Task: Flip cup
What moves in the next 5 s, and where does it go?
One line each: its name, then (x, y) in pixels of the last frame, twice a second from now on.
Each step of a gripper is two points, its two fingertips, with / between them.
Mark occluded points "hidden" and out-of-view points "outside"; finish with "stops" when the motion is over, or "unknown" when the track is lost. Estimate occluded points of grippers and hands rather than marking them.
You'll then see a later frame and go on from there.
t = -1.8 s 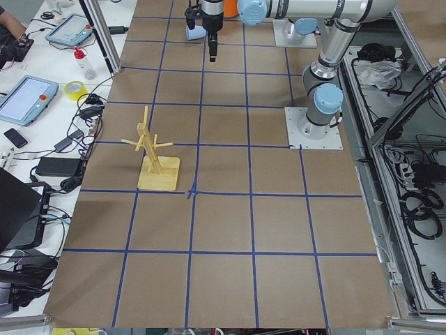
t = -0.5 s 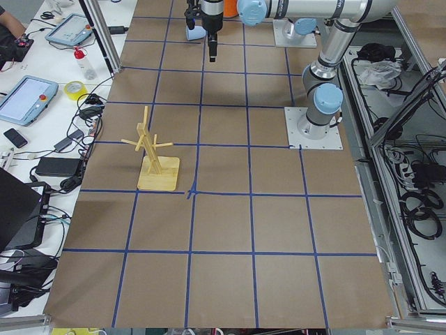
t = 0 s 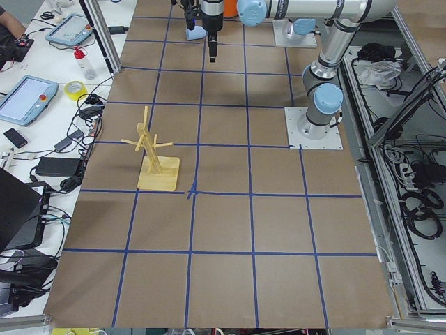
light blue cup: (196, 33) (196, 33) (196, 33) (196, 33) (196, 33) (194, 29) (195, 40) (198, 52) (202, 64) (202, 69) (202, 74)
robot's right gripper: (190, 30)/(188, 21) (194, 37)/(192, 28) (194, 39)/(193, 31) (195, 41)/(193, 32) (195, 41)/(193, 33) (193, 38)/(191, 30) (195, 48)/(190, 40) (205, 63)/(195, 57) (210, 71)/(197, 68) (212, 77)/(198, 76) (209, 80)/(196, 78)

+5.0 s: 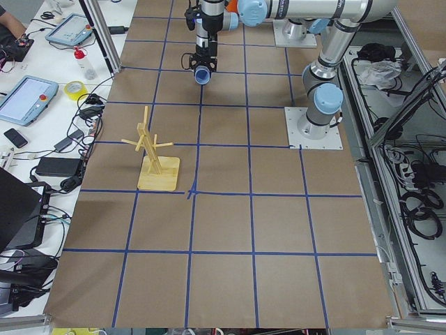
robot's left gripper: (212, 63)/(211, 49) (212, 63)/(211, 49) (212, 63)/(211, 49) (212, 64)/(210, 50) (211, 68)/(209, 54) (202, 78)/(200, 61) (198, 85)/(196, 68) (197, 84)/(194, 67) (199, 85)/(197, 68) (200, 82)/(198, 67) (201, 75)/(200, 69)
robot's right gripper: (209, 80)/(196, 78) (210, 79)/(195, 77) (210, 78)/(194, 75) (210, 65)/(194, 62) (209, 36)/(193, 30) (206, 13)/(194, 3) (211, 2)/outside outside outside outside outside

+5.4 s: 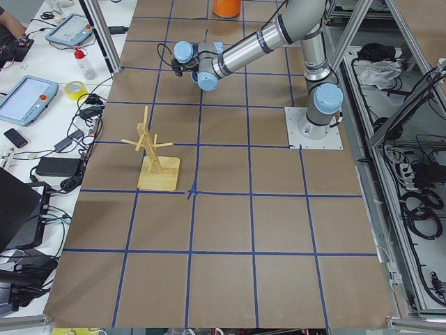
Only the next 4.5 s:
light blue cup: (199, 72) (188, 80) (177, 87) (171, 100) (168, 109) (169, 112) stops
robot's left gripper: (198, 70)/(197, 68) (189, 69)/(188, 67) (177, 81)/(177, 79) (172, 96)/(172, 95) (169, 104)/(169, 103) (169, 107)/(170, 106) (169, 108)/(170, 101) (176, 92)/(178, 79) (195, 66)/(196, 52) (206, 62)/(207, 48)

